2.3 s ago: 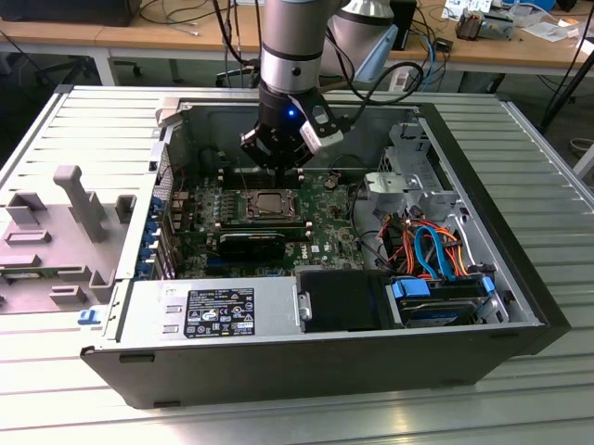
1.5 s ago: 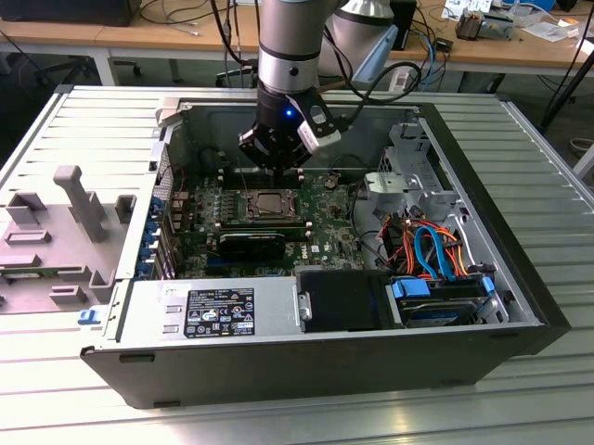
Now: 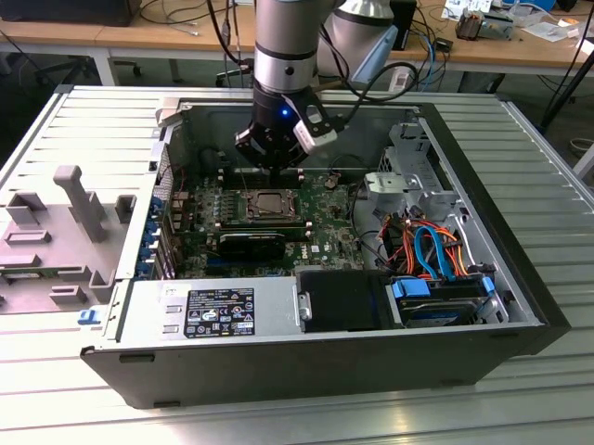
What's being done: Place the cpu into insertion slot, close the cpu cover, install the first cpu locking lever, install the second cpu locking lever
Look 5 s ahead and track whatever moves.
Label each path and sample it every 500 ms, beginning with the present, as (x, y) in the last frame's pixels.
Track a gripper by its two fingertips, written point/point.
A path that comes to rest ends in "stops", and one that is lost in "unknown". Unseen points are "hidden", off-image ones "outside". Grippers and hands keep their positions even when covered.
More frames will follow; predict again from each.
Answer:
gripper: (273, 185)/(273, 185) (271, 185)/(270, 185) (268, 185)/(268, 185) (266, 185)/(266, 185) (265, 185)/(264, 185) (263, 185)/(262, 185) stops

